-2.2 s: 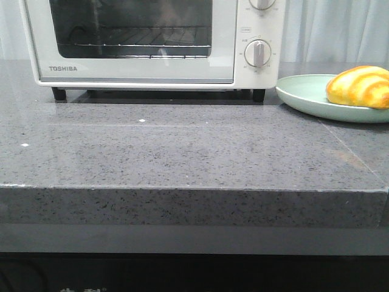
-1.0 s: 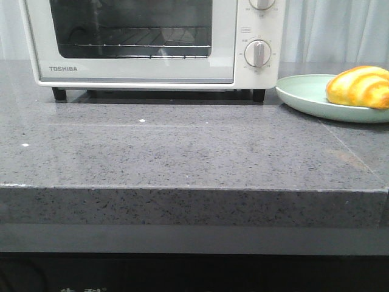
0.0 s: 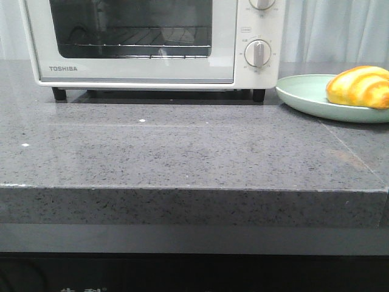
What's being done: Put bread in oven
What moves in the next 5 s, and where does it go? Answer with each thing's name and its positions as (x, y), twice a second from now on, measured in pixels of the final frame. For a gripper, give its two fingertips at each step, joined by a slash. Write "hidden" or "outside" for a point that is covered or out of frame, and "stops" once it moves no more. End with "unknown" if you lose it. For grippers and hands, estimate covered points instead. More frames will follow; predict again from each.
oven door with glass window: (132, 35) (132, 35) (132, 36) (131, 36) (130, 43) (127, 77) (124, 105) stops
robot's left gripper: outside outside outside outside outside (37, 48)/(37, 48) outside outside stops
robot's right gripper: outside outside outside outside outside outside outside outside outside (363, 49)/outside (355, 74)/outside

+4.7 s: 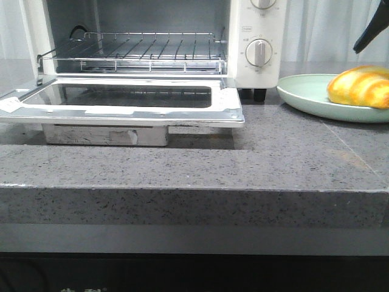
golden croissant bread: (363, 88) (361, 85) (361, 61) (317, 21) (208, 15) (144, 21) (154, 28) (153, 28) (153, 36) stops
robot's right gripper: (362, 51)/outside (356, 73)/outside (353, 56)/(378, 74) (369, 8)/outside outside/(204, 17) (139, 0)/(164, 23) (152, 11)/(174, 31) (149, 9)/(176, 33) (145, 5)/(180, 36) outside/(193, 21) outside

